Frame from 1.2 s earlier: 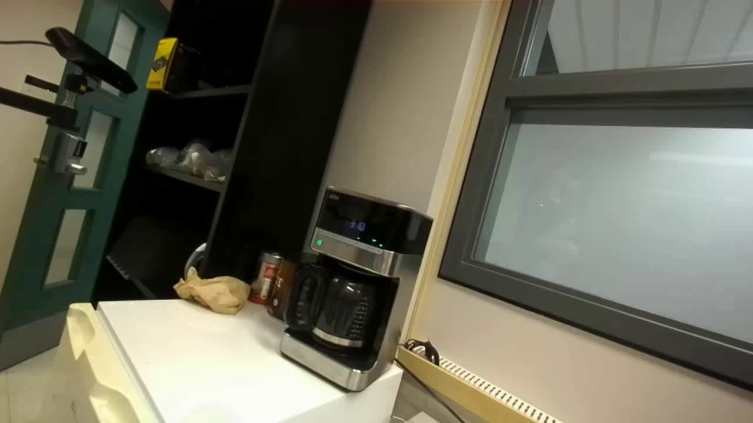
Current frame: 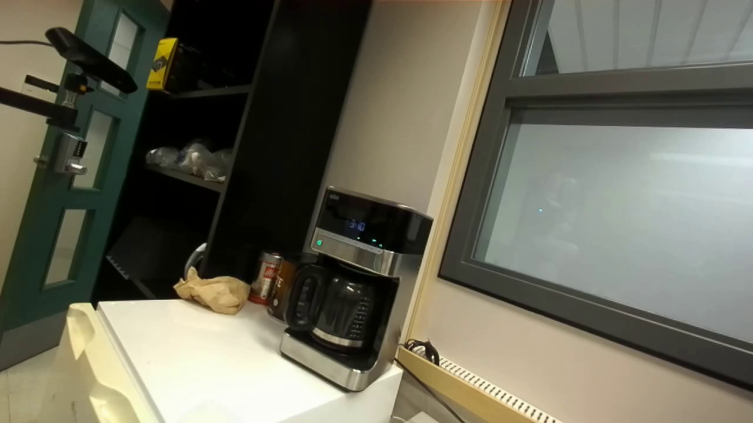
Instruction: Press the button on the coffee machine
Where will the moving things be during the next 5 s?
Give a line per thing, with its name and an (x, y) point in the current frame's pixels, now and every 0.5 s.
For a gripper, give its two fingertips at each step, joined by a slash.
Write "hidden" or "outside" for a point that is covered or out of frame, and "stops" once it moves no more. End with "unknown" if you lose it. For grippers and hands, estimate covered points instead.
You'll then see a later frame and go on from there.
gripper: outside (186, 66)/(149, 84) (288, 144)/(238, 153) (325, 205)/(300, 207) (345, 229)/(344, 229) (361, 243)/(361, 244) (366, 247)/(365, 248) (366, 249)/(366, 249) (369, 251)/(369, 252) (370, 251)/(369, 252) (357, 253)/(356, 253)

